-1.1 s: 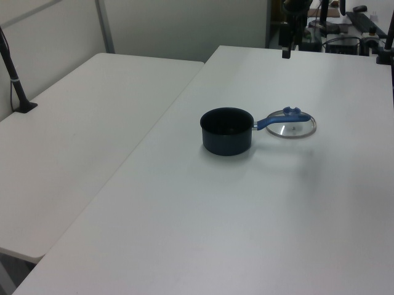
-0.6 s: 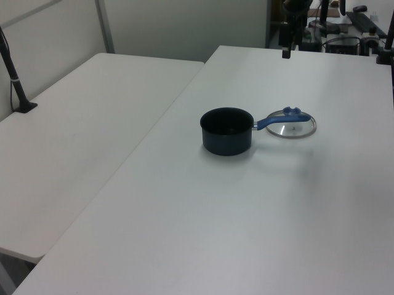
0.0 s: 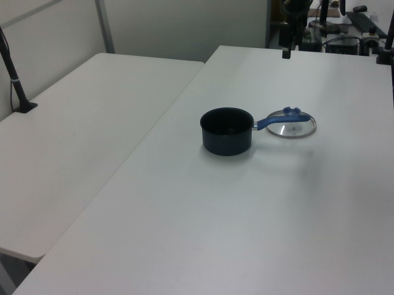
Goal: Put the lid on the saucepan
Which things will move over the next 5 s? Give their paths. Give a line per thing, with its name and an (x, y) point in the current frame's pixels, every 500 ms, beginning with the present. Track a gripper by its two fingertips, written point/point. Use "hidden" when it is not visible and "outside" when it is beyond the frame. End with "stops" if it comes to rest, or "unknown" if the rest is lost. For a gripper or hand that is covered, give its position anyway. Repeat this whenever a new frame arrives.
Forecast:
gripper: (297, 46)/(286, 59) (297, 46)/(286, 59) (297, 46)/(286, 59) (297, 45)/(288, 58) (307, 47)/(302, 59) (308, 82)/(304, 95) (298, 97)/(297, 110) (297, 102)/(296, 115) (293, 104)/(294, 116) (293, 109)/(293, 119) (291, 111)/(291, 121)

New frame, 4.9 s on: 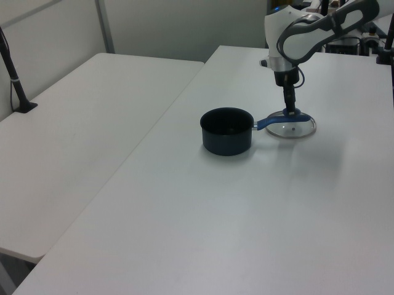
glass lid with blue knob: (291, 124) (288, 114) (281, 94) (258, 81) (235, 90) (229, 101) (228, 107) (227, 114) (226, 120) stops
gripper: (292, 111)/(293, 121) (291, 113)/(291, 121) (285, 88)/(284, 96) (262, 68)/(261, 76) (234, 79)/(233, 88) (232, 91)/(230, 101) (231, 97)/(228, 106) (230, 102)/(227, 111) (231, 104)/(227, 116) (242, 81)/(236, 94) (286, 49)/(279, 61)

